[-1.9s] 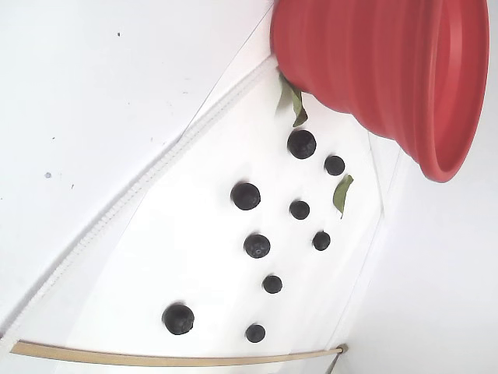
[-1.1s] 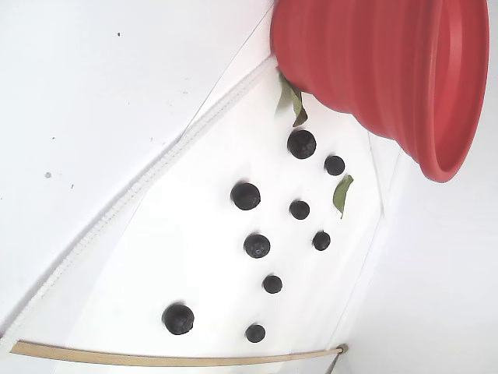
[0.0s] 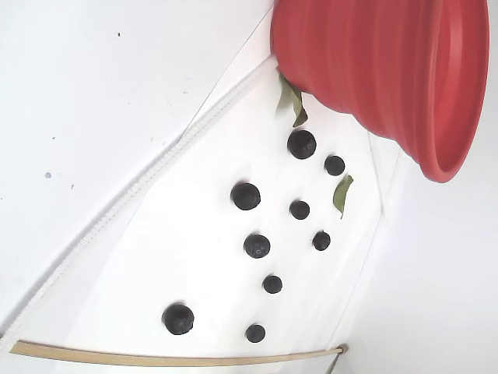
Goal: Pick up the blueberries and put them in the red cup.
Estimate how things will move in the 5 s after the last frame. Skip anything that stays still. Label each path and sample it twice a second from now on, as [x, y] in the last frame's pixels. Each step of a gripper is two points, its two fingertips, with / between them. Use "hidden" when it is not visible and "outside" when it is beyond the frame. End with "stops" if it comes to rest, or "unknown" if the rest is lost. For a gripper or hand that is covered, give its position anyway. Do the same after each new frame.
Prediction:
black gripper with pink tips: outside outside outside outside outside [409, 365]/[425, 366] [363, 348]/[382, 346] [326, 319]/[357, 316] [303, 288]/[335, 291] [281, 263]/[317, 270] [257, 243]/[296, 252]

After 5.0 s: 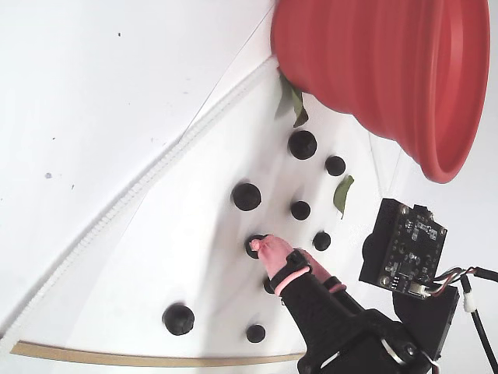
blueberry: [246, 196] [246, 196] [246, 196] [246, 196] [246, 196] [246, 195] [241, 212] [258, 241] [298, 262] [328, 274] [368, 274]
black gripper with pink tips: [257, 243]/[296, 252] [240, 225]/[281, 235] [224, 207]/[266, 218] [218, 191]/[261, 203] [219, 183]/[260, 195] [220, 180]/[256, 189] [216, 199]/[251, 207] [233, 231]/[269, 235] [274, 255]/[309, 256] [302, 268]/[338, 266] [343, 269]/[377, 265]

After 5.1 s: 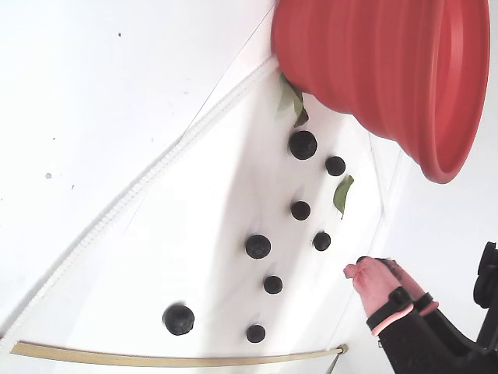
blueberry: [376, 273] [436, 253] [477, 219] [490, 173] [440, 114] hidden hidden hidden hidden hidden hidden
black gripper with pink tips: [352, 269]/[384, 265] [418, 246]/[441, 245] [465, 209]/[482, 215] [479, 157]/[494, 172] [484, 120]/[496, 140] [468, 134]/[479, 166] [484, 163]/[490, 195] [480, 197]/[485, 225] [458, 222]/[463, 248] [445, 235]/[449, 262] [415, 224]/[422, 253]

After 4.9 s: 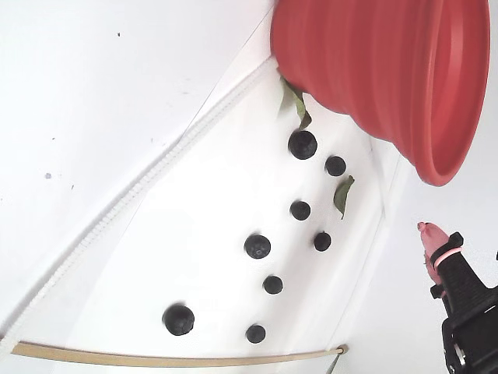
black gripper with pink tips: [422, 227]/[428, 255] [388, 214]/[396, 245] [359, 203]/[370, 233] [359, 183]/[369, 215] [346, 170]/[355, 203] [344, 156]/[353, 190] [333, 153]/[341, 188] [326, 150]/[334, 183] [325, 148]/[332, 178] [327, 148]/[333, 175] [328, 151]/[336, 177]

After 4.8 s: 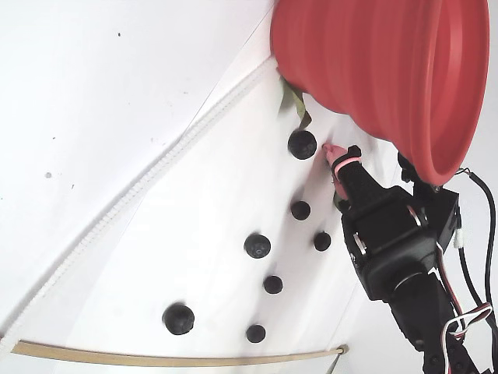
black gripper with pink tips: [328, 147]/[334, 173] [330, 156]/[339, 183] [344, 165]/[353, 194] [366, 176]/[374, 204] [390, 180]/[397, 208] [415, 179]/[421, 206] [439, 175]/[443, 202] [464, 166]/[465, 196] [477, 161]/[479, 190] [476, 148]/[479, 179] [480, 132]/[483, 166]

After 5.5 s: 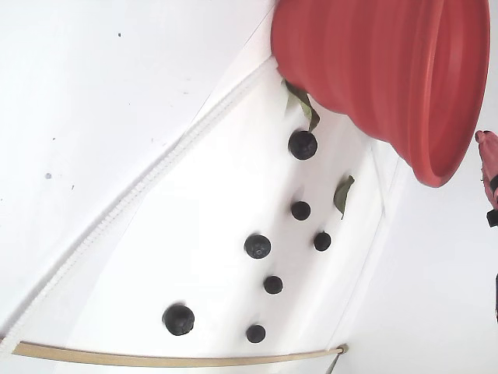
black gripper with pink tips: [479, 136]/[485, 172] outside [470, 206]/[472, 237] [430, 216]/[435, 245] [392, 219]/[399, 247] [353, 223]/[364, 253] [321, 218]/[335, 249] [306, 208]/[319, 241] [294, 199]/[307, 233] [292, 195]/[304, 229] [289, 192]/[303, 227]

